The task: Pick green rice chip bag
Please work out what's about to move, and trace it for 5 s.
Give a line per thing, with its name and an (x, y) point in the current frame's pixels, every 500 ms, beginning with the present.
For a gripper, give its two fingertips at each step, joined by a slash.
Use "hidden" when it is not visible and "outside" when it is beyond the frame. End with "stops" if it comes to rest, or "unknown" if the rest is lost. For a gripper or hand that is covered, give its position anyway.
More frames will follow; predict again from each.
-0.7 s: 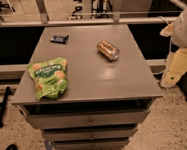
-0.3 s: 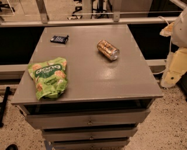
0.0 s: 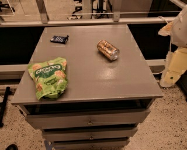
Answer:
robot gripper: (159, 33)/(163, 86) (125, 34)/(138, 86) (88, 36)/(111, 87) (62, 38)/(92, 88) (55, 37)/(87, 88) (32, 35)/(70, 83) (26, 38)/(67, 80) (27, 44)/(70, 79) (25, 50)/(70, 81) (22, 57)/(68, 83) (25, 66)/(65, 85)

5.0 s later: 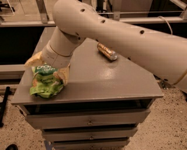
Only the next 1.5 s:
robot gripper: (25, 66)/(65, 85) (32, 67)/(61, 80) (40, 68)/(56, 76) (46, 69)/(53, 72)

